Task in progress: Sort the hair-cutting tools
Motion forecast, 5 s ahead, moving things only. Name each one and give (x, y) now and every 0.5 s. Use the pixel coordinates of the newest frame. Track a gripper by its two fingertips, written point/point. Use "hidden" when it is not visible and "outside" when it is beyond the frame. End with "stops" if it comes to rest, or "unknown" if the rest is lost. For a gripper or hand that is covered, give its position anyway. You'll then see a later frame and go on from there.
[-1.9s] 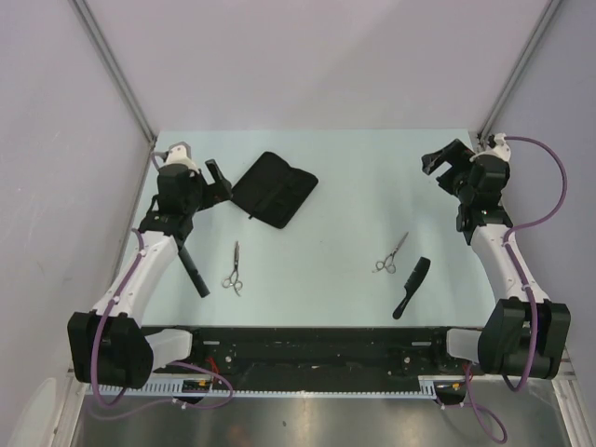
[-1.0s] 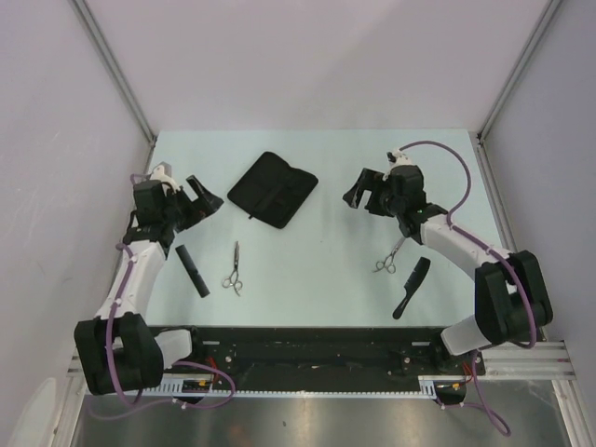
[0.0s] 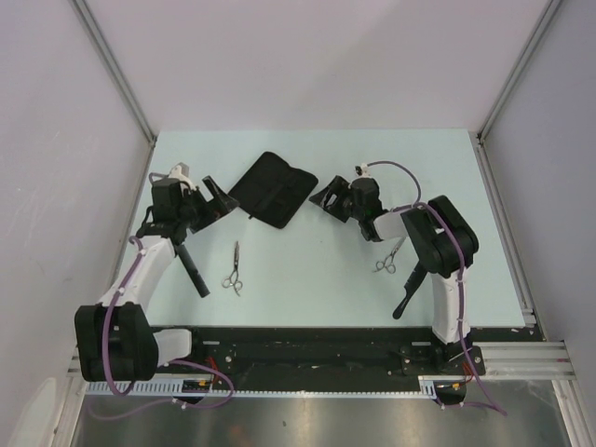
black zip case: (273, 189) (273, 189) (275, 191) (294, 202) (303, 222) (300, 228) stops
robot's left gripper: (214, 216)/(236, 203) (207, 214)/(231, 202) (206, 217)/(231, 207) (199, 222)/(225, 210) (184, 251)/(209, 230) (173, 267)/(197, 247) (174, 261)/(195, 247) (177, 256)/(190, 247) (178, 253)/(187, 247) (180, 252)/(185, 248) (191, 247)/(203, 241)
robot's right gripper: (311, 199)/(325, 208) (298, 187)/(309, 198) (307, 192)/(307, 192) (332, 202)/(332, 202) (338, 228)/(339, 230) (336, 238)/(353, 253) (367, 231)/(386, 242) (374, 221)/(393, 232) stops

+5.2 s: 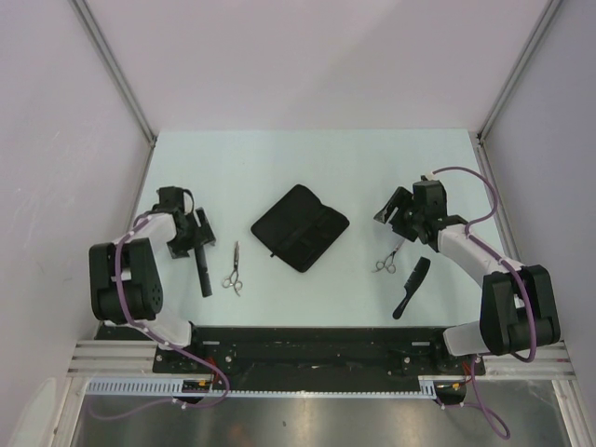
straight black comb: (202, 268) (203, 268) (206, 267) (207, 267) (206, 269) (219, 253) (246, 218) (268, 190) (277, 189) (279, 191) (291, 186)
robot's left gripper: (189, 254)/(212, 244) (197, 264)/(213, 259) (201, 262)/(211, 259) (202, 262)/(209, 259) (201, 264)/(208, 262) (214, 245)/(221, 243) (244, 210)/(250, 207) (266, 193)/(272, 190) (274, 190)/(281, 188) (261, 190)/(289, 180) (254, 160)/(283, 165)
robot's right gripper: (377, 217)/(394, 228) (376, 218)/(393, 229) (376, 219)/(393, 230) (376, 219)/(393, 230) (372, 217)/(389, 227) (351, 216)/(371, 223) (293, 225)/(310, 218) (268, 222)/(285, 213) (268, 212)/(278, 209) (273, 213)/(273, 213) (292, 209)/(292, 209)

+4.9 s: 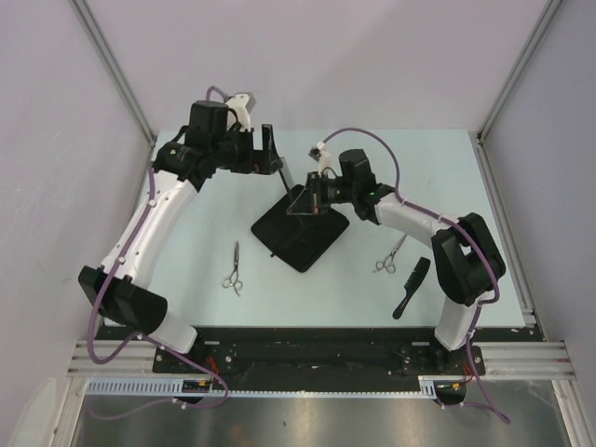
straight black comb: (290, 183) (298, 208) (299, 211) (299, 219) (299, 219) (298, 218) (296, 196) (305, 147) (312, 121) (312, 116) (313, 115)
robot's left gripper: (251, 161)/(282, 164) (270, 160)/(291, 178) (278, 179)/(290, 200) (273, 174)/(290, 193) (287, 199)/(292, 213) (291, 207)/(292, 208) (289, 191)/(289, 191) (292, 132)/(292, 132) (293, 110)/(293, 110) stops
robot's right gripper: (289, 211)/(289, 211) (298, 226)/(298, 226) (306, 235)/(306, 235) (307, 240)/(307, 240) (307, 240)/(307, 240) (307, 241)/(307, 241) (317, 226)/(322, 209) (339, 135)/(357, 142) (340, 107)/(345, 115) (346, 108)/(352, 118) (346, 107)/(350, 115)

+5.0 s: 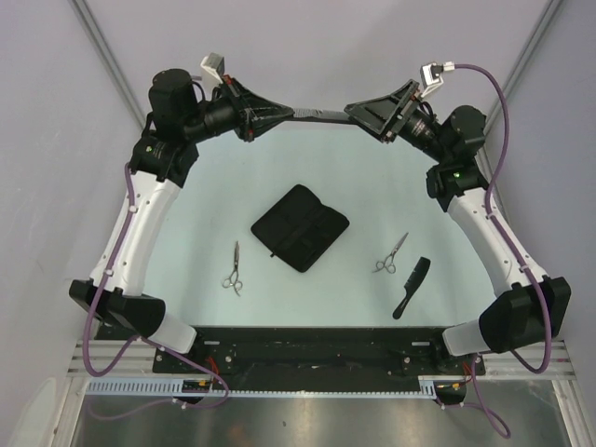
straight black comb: (313, 115) (315, 114) (316, 119) (328, 144) (331, 174) (330, 185) (330, 192) (330, 199) (329, 202) stops
robot's left gripper: (292, 109)/(292, 109) (296, 106)/(296, 106) (296, 120)/(300, 100) (262, 191)/(274, 178) (252, 237)/(261, 230) (257, 233)/(262, 230) (261, 228)/(264, 226) stops
robot's right gripper: (346, 107)/(350, 115) (340, 108)/(338, 113) (340, 111)/(340, 111) (352, 132)/(352, 132) (343, 168)/(343, 168) (335, 177)/(335, 177) (337, 186)/(337, 186) (337, 192)/(337, 192) (335, 193)/(335, 193) (339, 199)/(339, 199) (336, 199)/(336, 199)

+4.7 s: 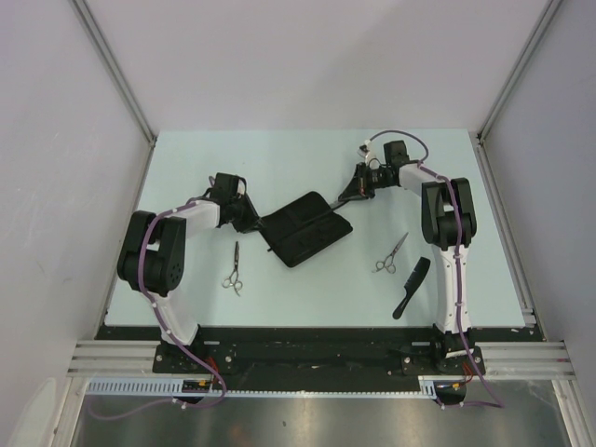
straight black comb: (332, 206) (326, 206) (328, 208) (320, 211) (309, 216) (302, 219) (298, 221) stops
robot's left gripper: (263, 227)/(265, 226) (263, 227)/(265, 226) (263, 227)/(265, 226) (264, 227)/(266, 226) (264, 227)/(266, 226) (264, 227)/(267, 225) (264, 227)/(267, 225) (264, 227)/(267, 225) (263, 228)/(269, 224) (252, 209)/(273, 201) (247, 202)/(269, 190)
robot's right gripper: (339, 200)/(339, 200) (334, 198)/(334, 198) (337, 202)/(337, 202) (328, 205)/(328, 205) (318, 207)/(318, 207) (309, 213)/(309, 213) (306, 216)/(306, 216) (316, 203)/(325, 208) (340, 194)/(351, 198) (392, 202)/(405, 208) (414, 237)/(442, 256)

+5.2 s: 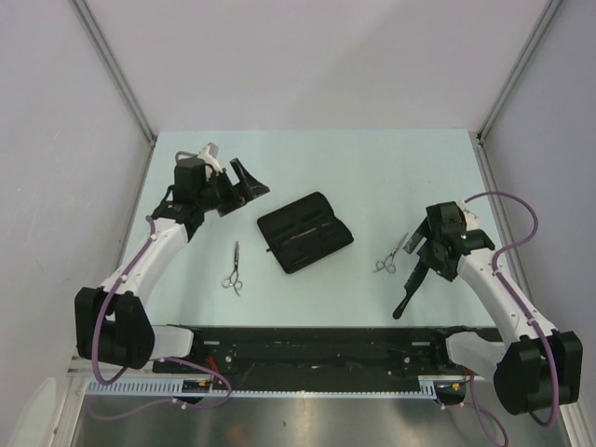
robot's left gripper: (246, 201)/(268, 189) (281, 219)/(304, 217) (289, 223)/(310, 225) (295, 225)/(316, 228) (297, 223)/(317, 226) (297, 223)/(317, 226) (295, 228)/(316, 231) (299, 229)/(320, 233) (302, 231)/(322, 236) stops
robot's right gripper: (411, 252)/(438, 271) (400, 284)/(419, 295) (398, 286)/(415, 297) (398, 290)/(415, 301) (399, 289)/(413, 298) (401, 291)/(409, 297) (402, 294)/(403, 294) (398, 291)/(399, 291) (395, 286)/(403, 291) (396, 290)/(404, 294) (398, 291)/(403, 294)

